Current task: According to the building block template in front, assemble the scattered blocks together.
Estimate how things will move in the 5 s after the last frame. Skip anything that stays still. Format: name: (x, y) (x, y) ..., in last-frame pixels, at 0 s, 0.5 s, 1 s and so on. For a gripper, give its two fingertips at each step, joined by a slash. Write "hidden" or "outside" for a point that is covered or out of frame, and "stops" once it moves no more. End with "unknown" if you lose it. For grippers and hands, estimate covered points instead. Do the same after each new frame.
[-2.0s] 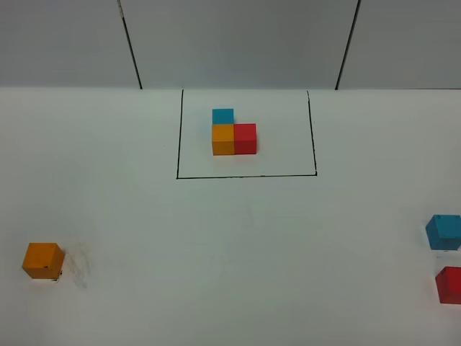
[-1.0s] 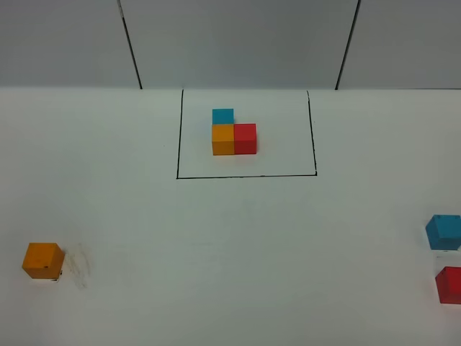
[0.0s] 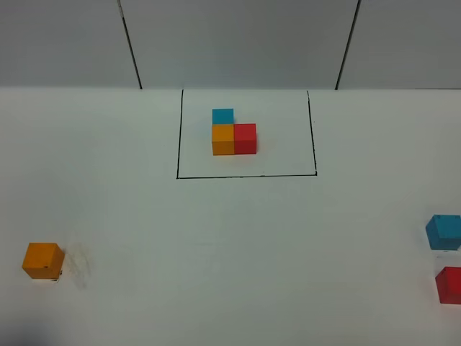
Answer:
orange cube: (43, 261) (43, 261) (43, 261) (43, 261) (43, 261) (43, 261) (43, 261) (43, 261) (43, 261) (37, 259) (49, 246)
left gripper: outside outside outside outside (44, 245)/(0, 247) (49, 251)/(2, 252) (60, 262)/(6, 263) (63, 263)/(9, 264) (62, 265)/(13, 266) (54, 265)/(12, 263) (59, 252)/(31, 243)

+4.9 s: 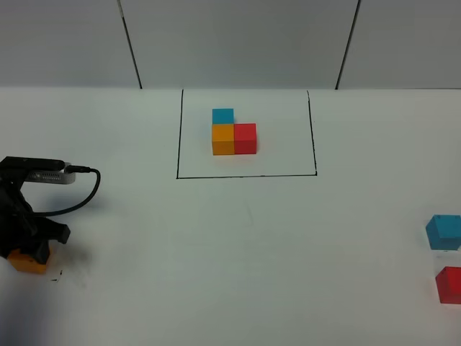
orange cube: (30, 256) (110, 227) (192, 229) (222, 240) (227, 249) (226, 257) stops
left gripper: (43, 262)/(7, 257) (110, 237)/(102, 218) (182, 256)/(188, 223) (213, 269)/(219, 233) (221, 276)/(225, 241) (222, 283)/(225, 248) (223, 283)/(227, 248) (223, 283)/(227, 248) (223, 284)/(227, 247) (221, 292)/(226, 238) (206, 239)/(212, 186)

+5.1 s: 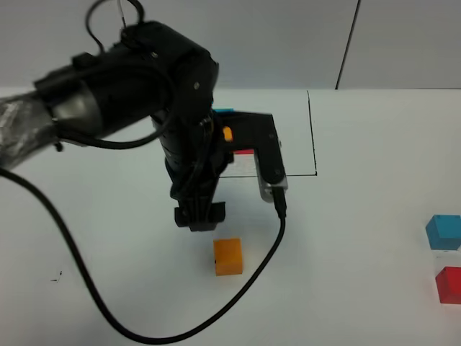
left gripper: (203, 229)/(209, 177) (81, 138)/(102, 108) outside outside outside outside outside outside outside outside outside

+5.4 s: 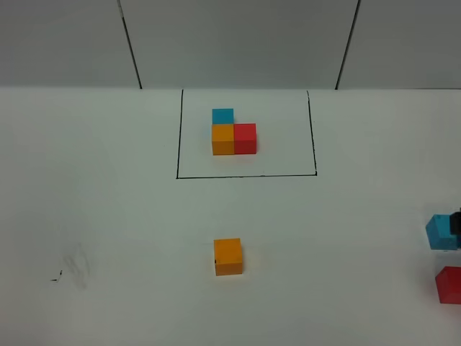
red cube: (452, 285) (452, 285) (452, 285) (452, 285) (452, 285) (452, 285) (453, 282) (441, 265) (396, 236) (337, 228) (297, 231)
right gripper: (460, 249)/(460, 249) (439, 258)/(460, 258) (440, 275)/(460, 275) (428, 284)/(460, 284) (421, 289)/(460, 289) (432, 290)/(460, 290) (437, 289)/(460, 288) (428, 275)/(450, 268) (382, 252)/(404, 231) (326, 254)/(342, 223) (296, 260)/(301, 224)

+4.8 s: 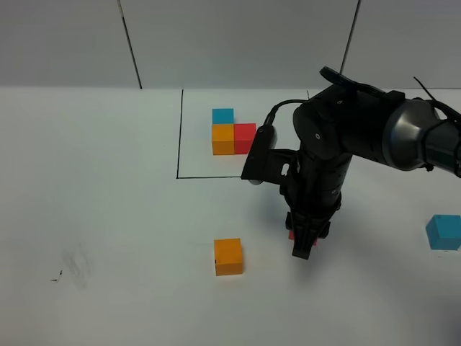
red cube: (304, 228) (286, 235) (269, 242) (260, 246) (258, 249) (256, 252) (255, 256) stops
right gripper: (301, 257)/(308, 221) (289, 265)/(290, 229) (277, 274)/(273, 236) (271, 278)/(266, 241) (270, 280)/(265, 242) (269, 281)/(264, 245) (267, 286)/(262, 249) (265, 288)/(261, 249) (256, 288)/(258, 238) (267, 267)/(292, 217) (361, 214)/(420, 191)

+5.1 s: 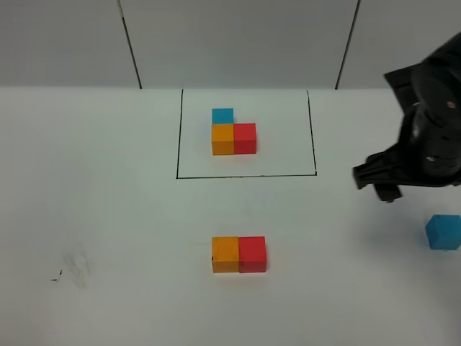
blue cube: (444, 232) (444, 232) (444, 232) (444, 232) (445, 232) (444, 225) (397, 184) (302, 169) (262, 179) (237, 192) (225, 203)
right gripper: (388, 200)/(455, 185) (437, 198)/(460, 197) (428, 217)/(460, 217) (418, 235)/(460, 235) (423, 238)/(460, 237) (429, 230)/(459, 229) (379, 187)/(415, 186) (284, 172)/(320, 172) (245, 183)/(279, 183) (220, 196)/(253, 195) (209, 207)/(242, 205)

